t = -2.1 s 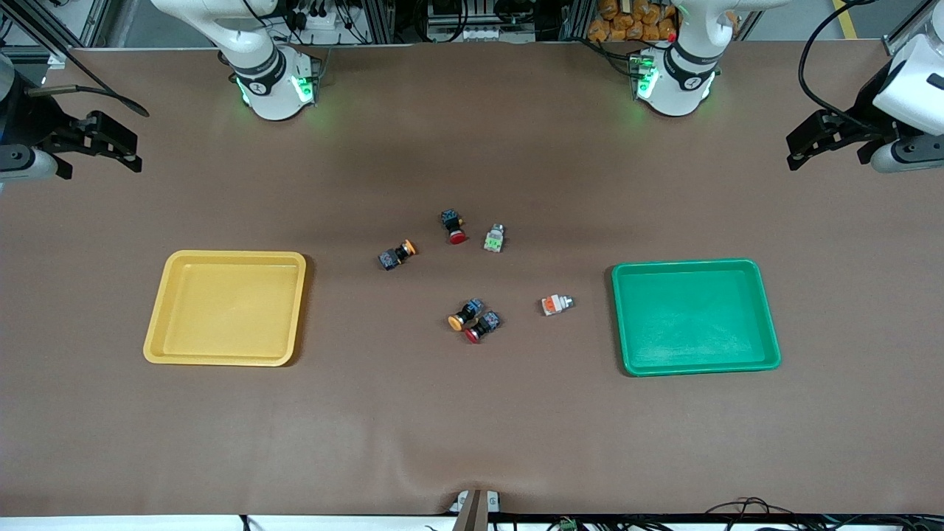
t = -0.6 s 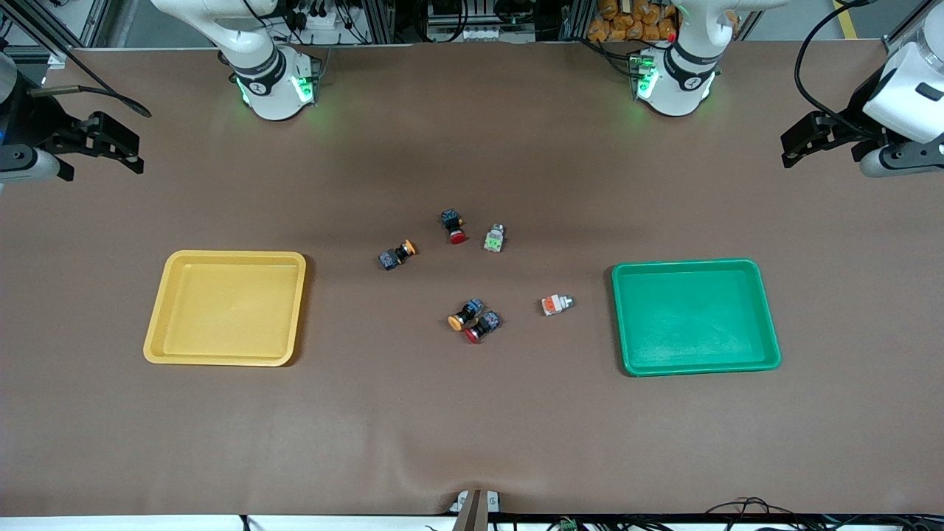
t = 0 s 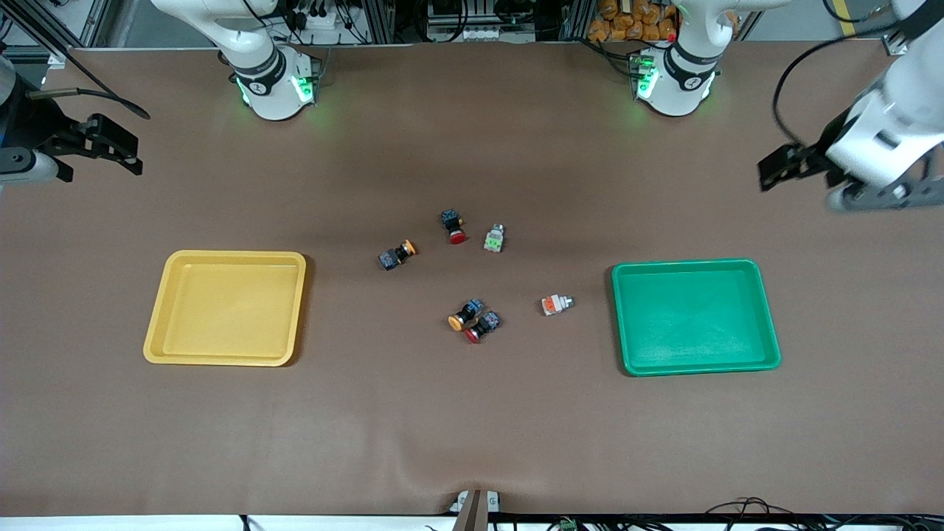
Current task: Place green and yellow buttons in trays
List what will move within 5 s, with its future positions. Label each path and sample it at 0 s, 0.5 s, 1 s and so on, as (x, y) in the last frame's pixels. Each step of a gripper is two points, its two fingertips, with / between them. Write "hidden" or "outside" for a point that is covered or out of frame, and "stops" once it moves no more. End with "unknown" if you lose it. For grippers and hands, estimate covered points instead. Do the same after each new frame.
robot's left gripper: (761, 190)/(822, 186) (676, 252)/(728, 254) (584, 272)/(628, 272) (545, 295)/(584, 286) (539, 308)/(574, 297) (547, 314)/(572, 305) (618, 317)/(646, 309) (686, 321)/(714, 315) (693, 328)/(719, 322) (693, 331)/(720, 325) (692, 336)/(731, 329)
robot's right gripper: (75, 176)/(139, 169) (76, 176)/(139, 170) (75, 177)/(139, 170) (76, 186)/(139, 180) (106, 235)/(163, 229) (115, 241)/(169, 241) (151, 244)/(199, 253) (218, 248)/(261, 266) (285, 239)/(323, 263) (317, 233)/(353, 257) (368, 234)/(397, 260)

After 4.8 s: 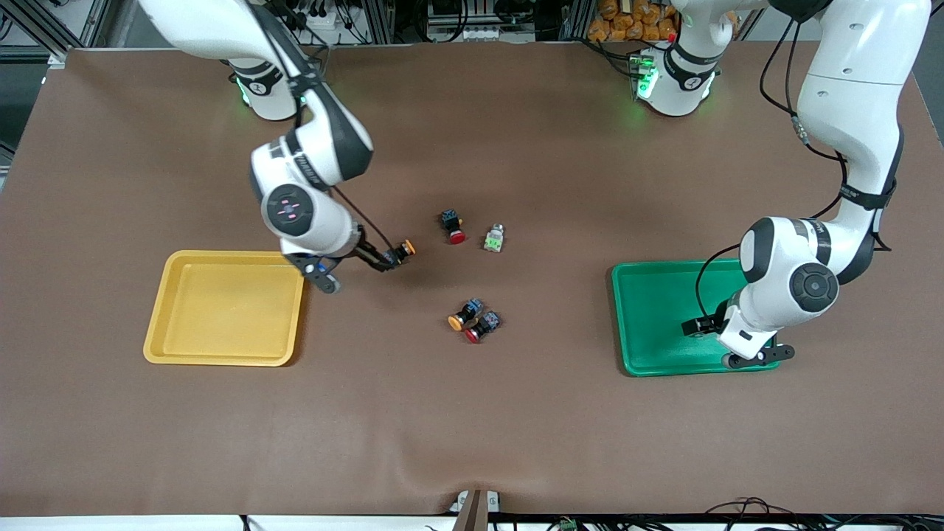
white and green button: (494, 237) (494, 237) (494, 237) (494, 237) (494, 237) (494, 237) hidden hidden hidden hidden (581, 296)
black button with yellow cap: (397, 255) (396, 255) (349, 261) (302, 268) (240, 276) (187, 290) (193, 298) (207, 302) (209, 302) hidden (209, 302)
robot's left gripper: (690, 334)/(727, 326) (674, 332)/(715, 327) (630, 322)/(671, 316) (560, 296)/(599, 288) (509, 277)/(545, 265) (499, 269)/(534, 256) (482, 253)/(516, 239) (479, 246)/(514, 235) (485, 243)/(501, 239) (498, 258)/(514, 253) (559, 293)/(577, 287)
robot's right gripper: (351, 234)/(381, 260) (380, 241)/(407, 266) (387, 250)/(403, 265) (348, 253)/(362, 263) (239, 273)/(256, 280) (166, 291)/(184, 295) (191, 299)/(209, 302) (186, 300)/(222, 307) (210, 290)/(246, 303) (268, 279)/(300, 301) (347, 272)/(374, 303)

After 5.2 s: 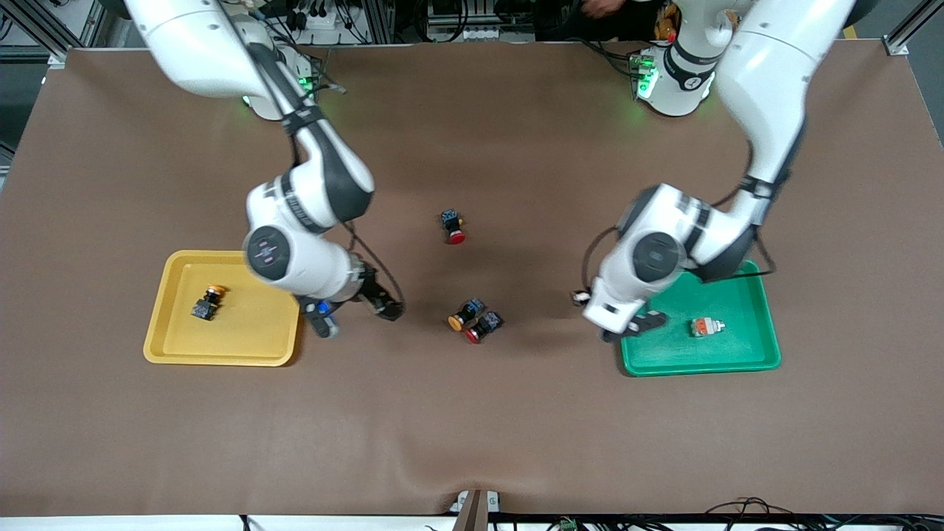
white and green button: (581, 296) (654, 312) (684, 316) hidden hidden hidden hidden hidden hidden (724, 305) (724, 305)
black and blue button with yellow cap: (465, 314) (465, 314) (465, 314) (462, 316) (459, 318) (405, 313) (318, 315) (263, 308) (248, 308) stops
robot's left gripper: (589, 302)/(607, 297) (653, 316)/(672, 313) (685, 321)/(704, 319) (695, 322)/(714, 320) (698, 323)/(717, 321) (702, 322)/(721, 320) (702, 319)/(721, 317) (702, 313)/(728, 310) (696, 315)/(738, 311) (723, 318)/(772, 313) (748, 282)/(803, 271)
robot's right gripper: (376, 274)/(401, 306) (429, 291)/(450, 322) (446, 298)/(466, 327) (454, 306)/(468, 323) (450, 321)/(457, 331) (394, 312)/(404, 322) (309, 317)/(320, 325) (255, 311)/(267, 316) (238, 307)/(257, 316) (222, 323)/(257, 335) (147, 318)/(190, 329)

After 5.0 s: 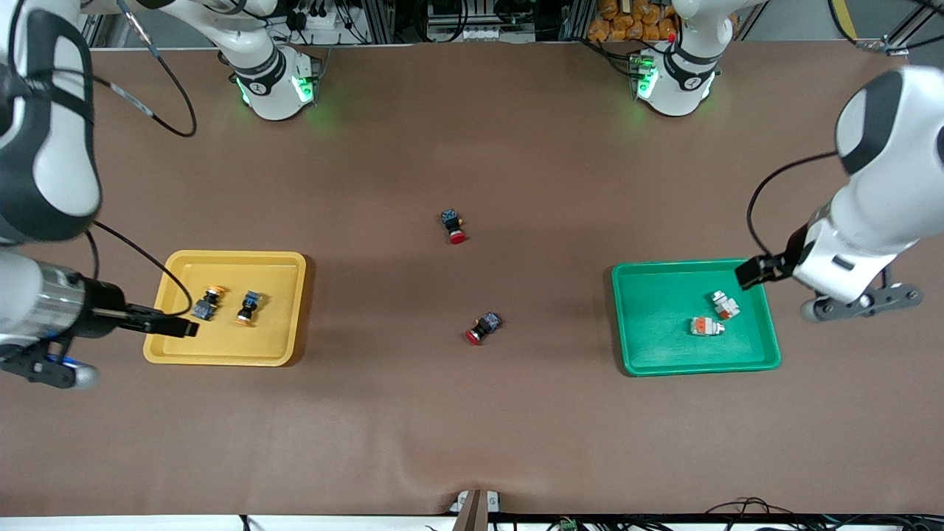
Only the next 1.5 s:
robot's left gripper: (746, 286)/(801, 276) (769, 223)/(832, 212) (794, 175)/(859, 167) (811, 169)/(876, 162)
robot's right gripper: (150, 318)/(194, 329) (93, 262)/(145, 270) (37, 188)/(99, 184) (74, 164)/(134, 158)

